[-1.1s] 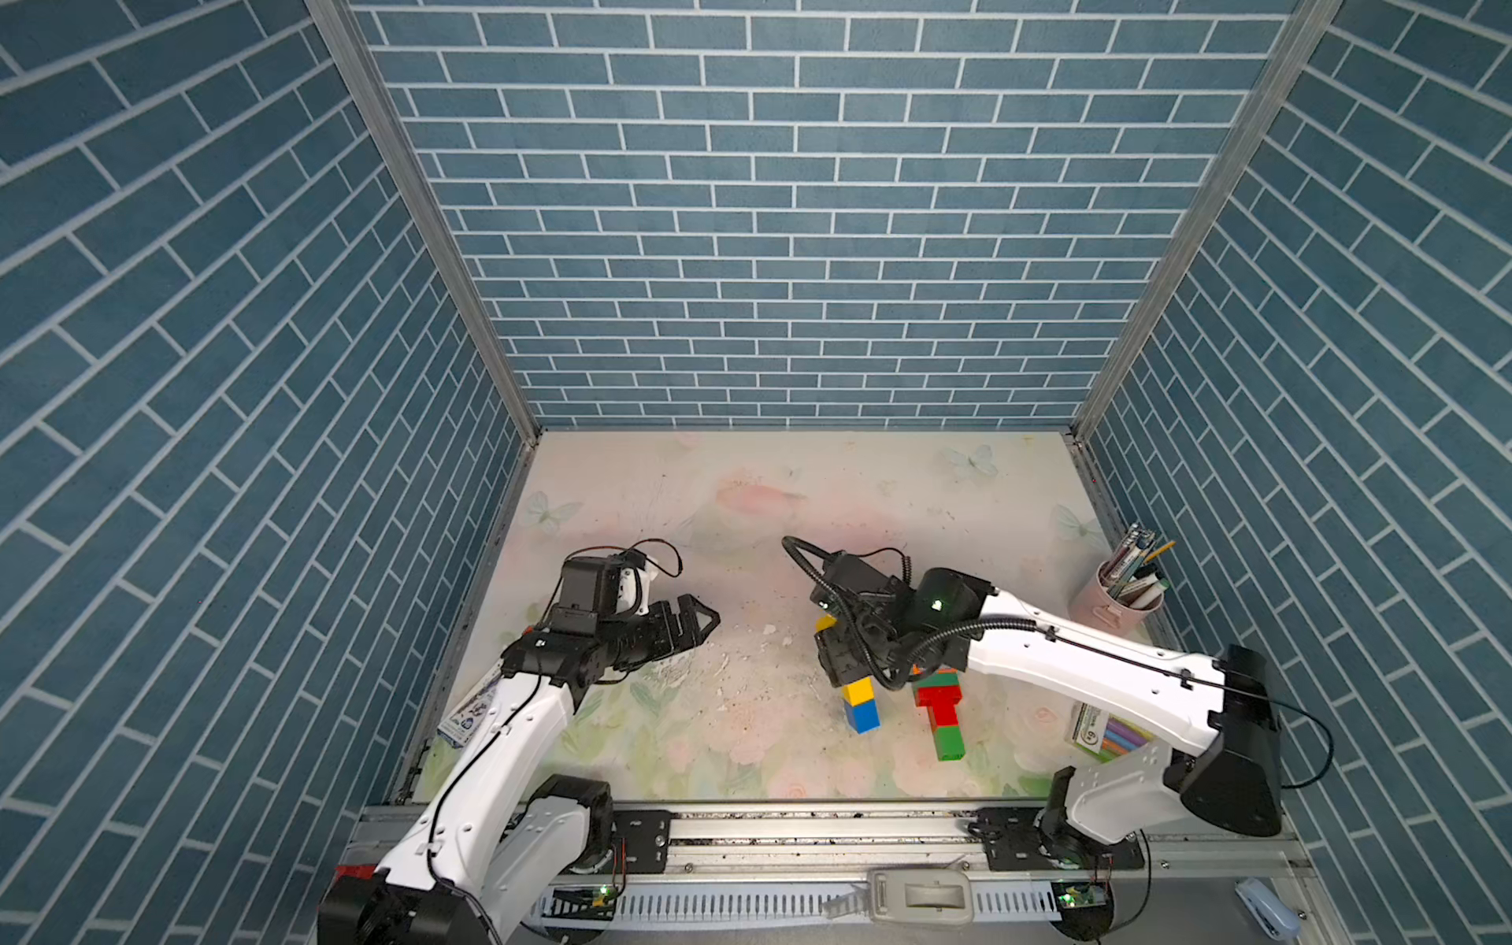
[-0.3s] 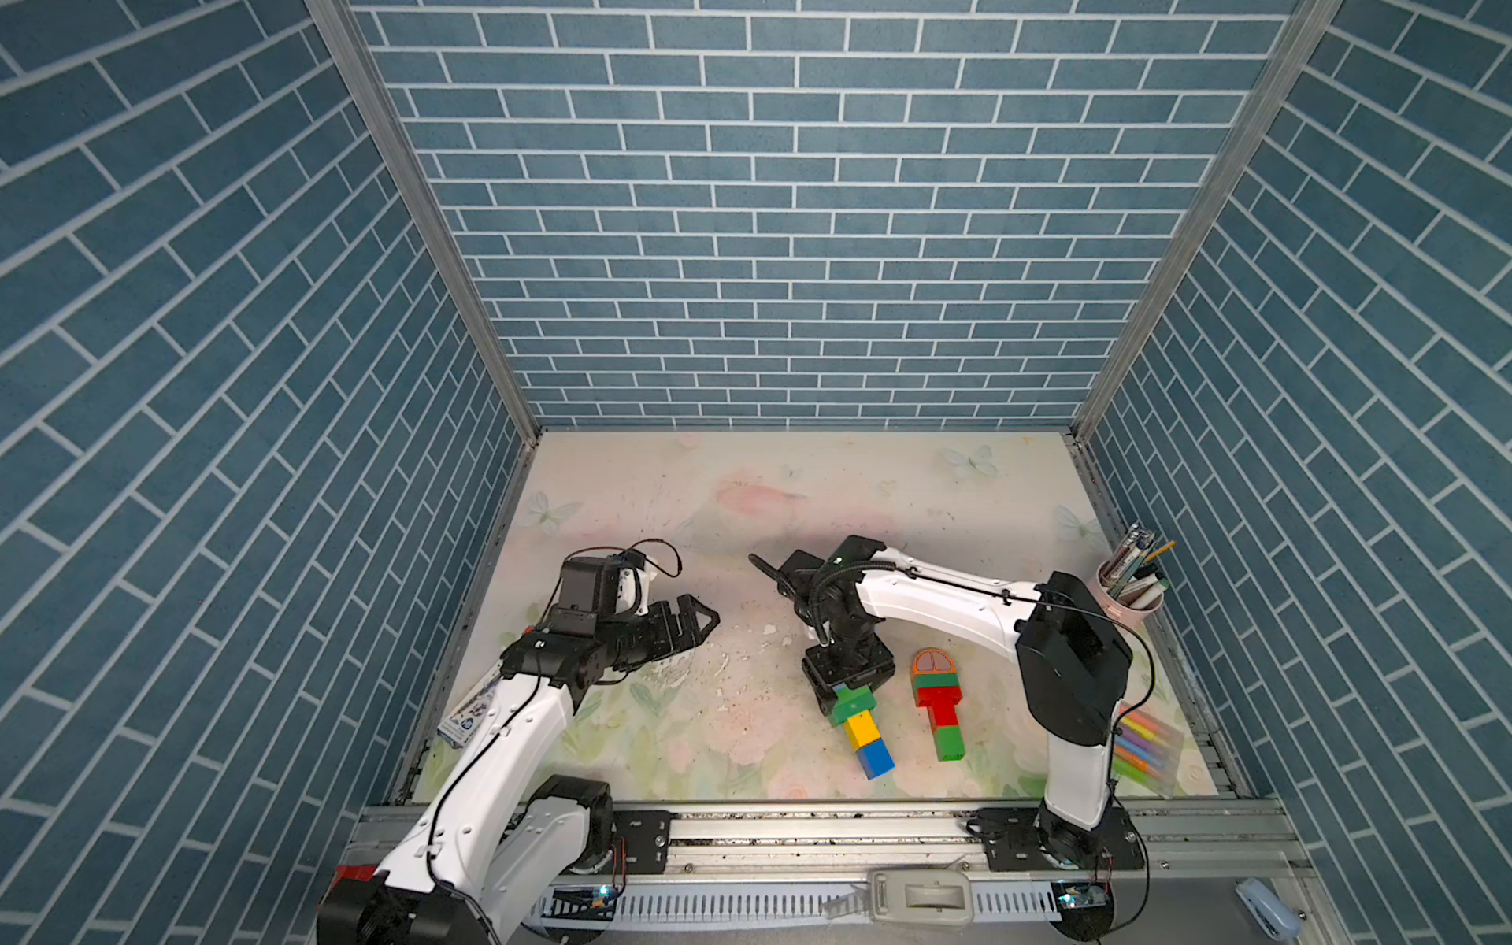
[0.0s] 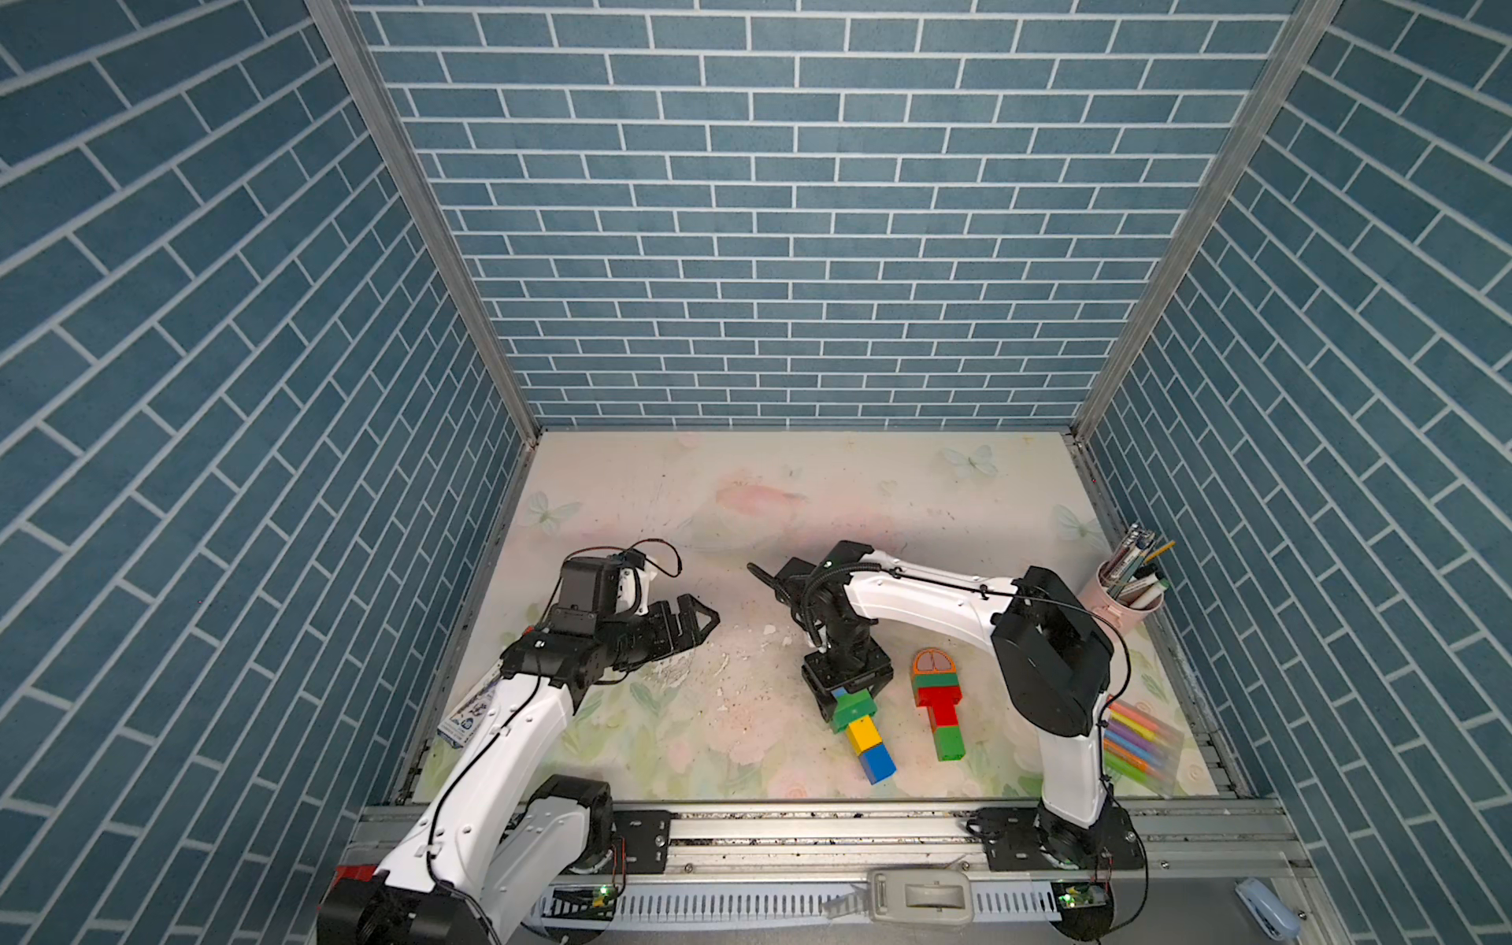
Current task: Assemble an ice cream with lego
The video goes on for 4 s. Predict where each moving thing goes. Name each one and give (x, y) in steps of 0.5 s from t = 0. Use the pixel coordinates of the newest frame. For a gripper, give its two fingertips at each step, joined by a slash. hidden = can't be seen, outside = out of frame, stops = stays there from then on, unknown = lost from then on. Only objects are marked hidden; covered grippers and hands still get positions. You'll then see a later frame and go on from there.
robot's left gripper: (671, 637)/(718, 618) (671, 637)/(717, 618) (670, 638)/(717, 619) (668, 641)/(715, 621) (652, 632)/(704, 614) (602, 581)/(666, 576) (594, 567)/(657, 569) (599, 555)/(660, 559) (592, 551)/(652, 553)
robot's right gripper: (830, 718)/(867, 701) (831, 723)/(868, 705) (833, 728)/(870, 711) (830, 729)/(873, 708) (821, 690)/(874, 664) (877, 596)/(931, 575) (962, 575)/(1020, 566) (991, 563)/(1049, 562) (990, 564)/(1047, 564)

